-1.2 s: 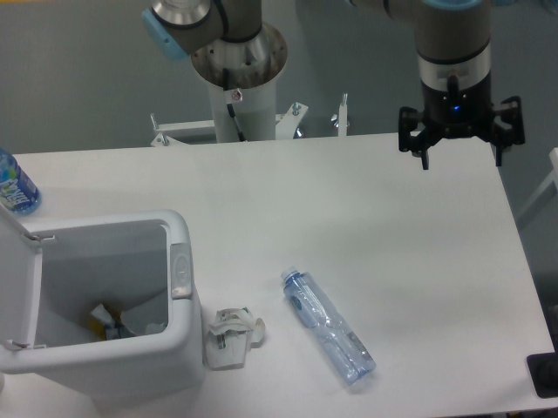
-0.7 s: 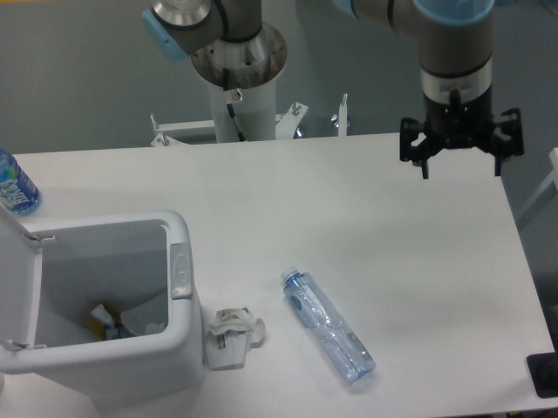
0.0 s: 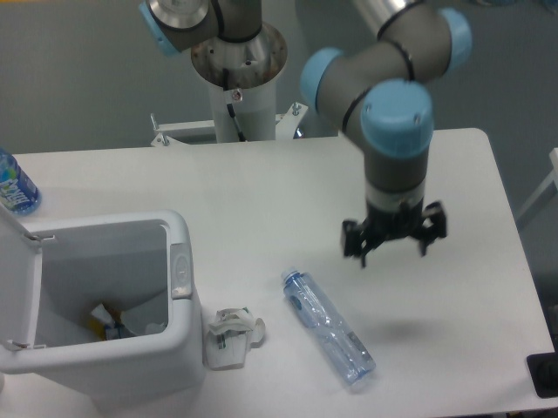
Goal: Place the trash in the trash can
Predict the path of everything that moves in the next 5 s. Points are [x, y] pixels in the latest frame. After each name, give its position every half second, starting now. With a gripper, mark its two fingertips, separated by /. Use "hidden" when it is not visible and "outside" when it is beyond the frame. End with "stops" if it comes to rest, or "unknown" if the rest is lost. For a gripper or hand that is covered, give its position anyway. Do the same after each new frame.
clear plastic bottle: [329, 327] [329, 327] [329, 327] [329, 327] [329, 327] [343, 329] [359, 331] [330, 316] [231, 291] [136, 293] [75, 307]
gripper: [421, 250]/[366, 261] [380, 314]/[334, 330] [367, 342]/[322, 357] [368, 344]/[323, 360] [367, 348]/[329, 362] [360, 351]/[334, 360] [398, 361]/[364, 371] [378, 334]/[336, 340] [264, 298]/[211, 296] [138, 300]/[82, 290] [94, 327]/[24, 310]

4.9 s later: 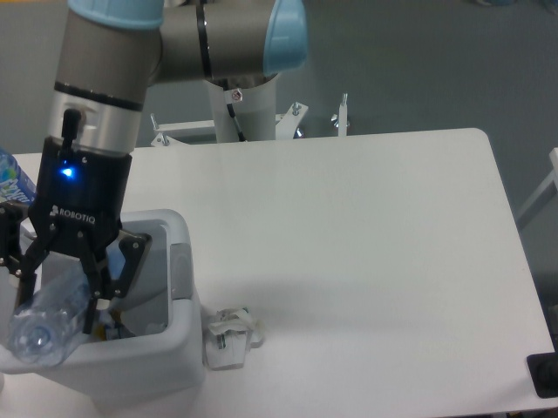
clear plastic bottle: [65, 307] [96, 302] [88, 299] stops
crumpled white wrapper: [234, 337] [234, 337] [234, 337] [234, 337] [234, 337] [234, 337] [246, 344] [267, 355] [216, 330] [144, 295] [127, 303]
gripper: [86, 326]/[26, 312] [114, 302]/[29, 281] [355, 280]/[290, 283] [355, 278]/[305, 265] [302, 293]/[255, 290] [289, 321]/[241, 318] [276, 325]/[263, 324] [279, 334]/[279, 334] [367, 337]/[367, 337] [248, 285]/[248, 285] [151, 265]/[111, 260]

